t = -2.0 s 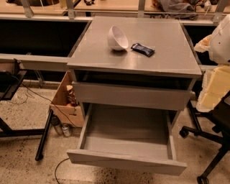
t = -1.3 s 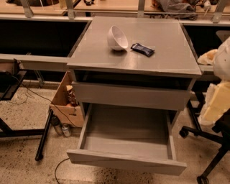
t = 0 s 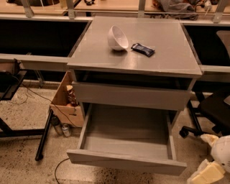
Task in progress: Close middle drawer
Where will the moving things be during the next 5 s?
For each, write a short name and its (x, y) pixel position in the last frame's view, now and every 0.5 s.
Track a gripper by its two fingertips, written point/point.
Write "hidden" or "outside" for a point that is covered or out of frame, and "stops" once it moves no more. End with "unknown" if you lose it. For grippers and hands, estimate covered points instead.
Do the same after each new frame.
grey wooden drawer: (127, 139) (127, 139) (127, 139) (127, 139) (127, 139) (127, 139) (127, 139) (127, 138) (128, 137) (128, 135) (128, 133)
robot gripper: (189, 182)/(202, 137) (187, 183)/(201, 149) (187, 183)/(201, 153) (172, 182)/(192, 151) (165, 176)/(185, 152) (165, 175)/(186, 157) (167, 174)/(189, 161) (164, 172)/(187, 161) (162, 170)/(185, 161) (160, 167)/(183, 161) (159, 165)/(182, 158)

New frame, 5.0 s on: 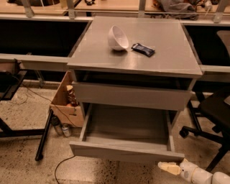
grey wooden drawer: (128, 133) (128, 129) (128, 125) (128, 122) (128, 120) (128, 118) (128, 117) (128, 116) (129, 114) (129, 113) (129, 112)
robot gripper: (159, 165)/(182, 158) (157, 159)/(180, 154) (155, 151)/(176, 147) (154, 148)/(175, 145) (154, 145)/(174, 142) (153, 141)/(173, 139) (152, 139)/(172, 137) (153, 137)/(173, 136) (153, 133)/(171, 133) (152, 130)/(170, 131) (151, 132)/(167, 133)

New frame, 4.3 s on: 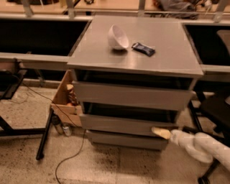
robot gripper: (152, 129)/(170, 130) (152, 131)/(168, 132) (151, 133)/(165, 134) (151, 135)/(164, 138) (153, 137)/(166, 144) (156, 136)/(170, 148) (157, 134)/(172, 149) (157, 131)/(172, 150) (156, 129)/(171, 149) (155, 126)/(169, 147) (154, 126)/(168, 147)

